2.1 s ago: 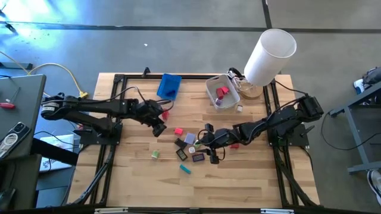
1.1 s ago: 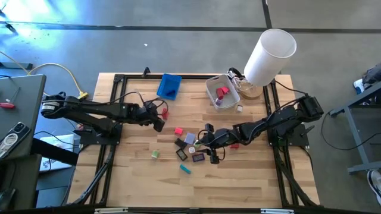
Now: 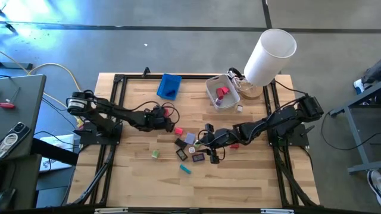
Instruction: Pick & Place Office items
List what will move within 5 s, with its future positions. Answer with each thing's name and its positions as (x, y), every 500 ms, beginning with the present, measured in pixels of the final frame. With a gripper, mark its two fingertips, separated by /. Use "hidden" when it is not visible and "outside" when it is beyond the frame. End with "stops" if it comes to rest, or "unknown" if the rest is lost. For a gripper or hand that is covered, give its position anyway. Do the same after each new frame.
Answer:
red block: (165, 114) (165, 114) (166, 115) (172, 121) (178, 133) (182, 134) (184, 134) (184, 134) stops
robot's left gripper: (161, 114)/(169, 119) (163, 114)/(170, 118) (165, 114)/(168, 117) (173, 120)/(175, 124) (182, 133)/(183, 138) (188, 134)/(188, 139) (190, 136)/(190, 140) (190, 136)/(190, 141) (190, 133)/(191, 138) stops
robot's right gripper: (197, 151)/(196, 145) (197, 151)/(196, 145) (197, 151)/(196, 145) (193, 146)/(192, 140) (187, 141)/(187, 134) (187, 140)/(187, 133) (187, 137)/(188, 130) (188, 137)/(188, 129) (188, 139)/(187, 131) stops

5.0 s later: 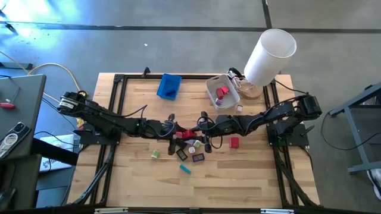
red block: (187, 134) (188, 134) (201, 135) (206, 121) (212, 106) (217, 92) (216, 91) (214, 93) stops
robot's left gripper: (190, 131)/(190, 138) (189, 129)/(190, 139) (188, 126)/(190, 137) (181, 122)/(183, 133) (178, 124)/(181, 134) (178, 122)/(181, 133) (178, 127)/(180, 137) (178, 129)/(179, 140) (178, 131)/(179, 142) (175, 132)/(176, 143) (174, 122)/(175, 133)
robot's right gripper: (189, 138)/(189, 134) (190, 139)/(189, 134) (202, 138)/(202, 134) (217, 120)/(219, 116) (221, 101)/(223, 97) (214, 90)/(217, 87) (214, 91)/(216, 89) (209, 94)/(215, 89) (205, 96)/(211, 89) (203, 122)/(207, 113) (194, 125)/(197, 115)

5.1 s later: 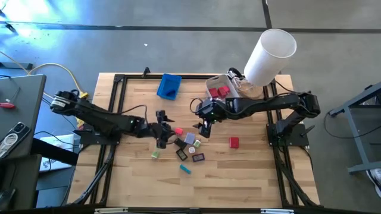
small pink-red block: (179, 131) (179, 131) (179, 131) (179, 131) (178, 127) (179, 128) (181, 128) (182, 129) (182, 128) (184, 125) (191, 116)
robot's left gripper: (175, 121)/(175, 132) (179, 125)/(178, 136) (180, 127)/(178, 138) (179, 130)/(179, 135) (179, 124)/(179, 130) (177, 128)/(177, 134) (180, 127)/(181, 133) (184, 124)/(184, 130) (184, 124)/(184, 130) (184, 123)/(185, 134) (184, 134)/(184, 146)
robot's right gripper: (194, 125)/(196, 115) (194, 126)/(196, 115) (193, 125)/(196, 115) (193, 126)/(195, 116) (187, 132)/(190, 123) (183, 130)/(186, 124) (179, 133)/(182, 127) (180, 133)/(182, 127) (181, 130)/(183, 127) (182, 131)/(184, 127) (191, 117)/(193, 112)

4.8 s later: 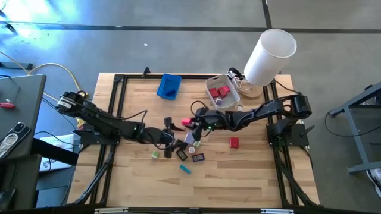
small pink-red block: (186, 122) (198, 108) (209, 95) (213, 90) stops
robot's right gripper: (186, 125)/(188, 121) (207, 98)/(210, 94) (215, 90)/(219, 88) (212, 92)/(216, 89) (211, 92)/(216, 88) (207, 90)/(213, 85) (209, 118)/(211, 110) (216, 149)/(214, 141) (209, 156)/(207, 146) (204, 160)/(202, 151) (202, 158)/(200, 149)

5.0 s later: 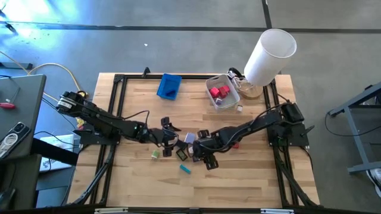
dark purple rectangular box: (198, 158) hidden hidden hidden hidden hidden hidden hidden hidden hidden (213, 120)
robot's left gripper: (181, 131)/(182, 142) (181, 132)/(182, 143) (180, 132)/(182, 143) (180, 133)/(181, 144) (180, 134)/(181, 145) (180, 134)/(181, 145) (180, 134)/(181, 145) (180, 134)/(181, 145) (180, 134)/(181, 145) (184, 134)/(185, 146) (191, 120)/(193, 132)
robot's right gripper: (202, 158)/(200, 149) (202, 162)/(199, 154) (203, 159)/(201, 150) (202, 158)/(201, 152) (202, 160)/(200, 152) (199, 159)/(195, 150) (199, 162)/(195, 153) (199, 162)/(197, 156) (203, 159)/(202, 153) (216, 140)/(216, 135) (215, 121)/(217, 117)

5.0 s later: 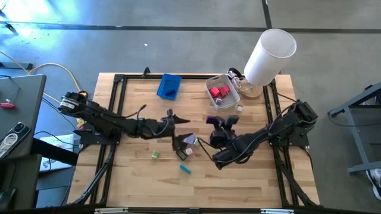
dark purple rectangular box: (213, 120) (206, 118) (199, 116) (193, 114) (193, 113) (193, 114) (193, 114) (191, 114) (184, 104) (173, 88) hidden
robot's left gripper: (191, 120)/(193, 132) (190, 107)/(194, 117) (191, 109)/(195, 118) (192, 108)/(195, 115) (192, 109)/(193, 112) (193, 111)/(193, 113) (192, 112)/(193, 114) (192, 113)/(193, 115) (181, 99)/(182, 101) (168, 83)/(170, 84) (168, 82)/(170, 83)
robot's right gripper: (215, 121)/(217, 117) (211, 114)/(213, 109) (199, 114)/(200, 109) (197, 116)/(197, 111) (197, 114)/(197, 110) (196, 121)/(197, 113) (206, 125)/(207, 117) (214, 133)/(215, 124) (215, 139)/(215, 130) (211, 144)/(210, 135) (210, 148)/(208, 139)

